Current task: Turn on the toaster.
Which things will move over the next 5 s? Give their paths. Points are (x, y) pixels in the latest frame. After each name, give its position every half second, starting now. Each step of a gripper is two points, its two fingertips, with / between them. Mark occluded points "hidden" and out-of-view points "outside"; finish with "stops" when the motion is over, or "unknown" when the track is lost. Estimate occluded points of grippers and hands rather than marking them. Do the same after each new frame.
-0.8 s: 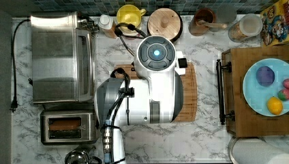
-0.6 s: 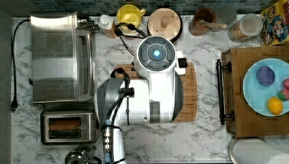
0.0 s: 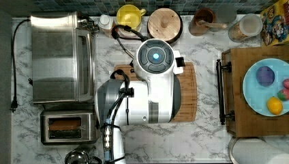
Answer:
gripper: (148, 76)/(145, 74) (133, 88)/(128, 86) (119, 105)/(115, 104) (105, 115)/(100, 114) (101, 123)/(97, 123) (107, 128)/(103, 128) (109, 124)/(105, 125) (106, 125)/(102, 125) (106, 125)/(102, 125) (108, 124)/(104, 124) (109, 122)/(106, 122)

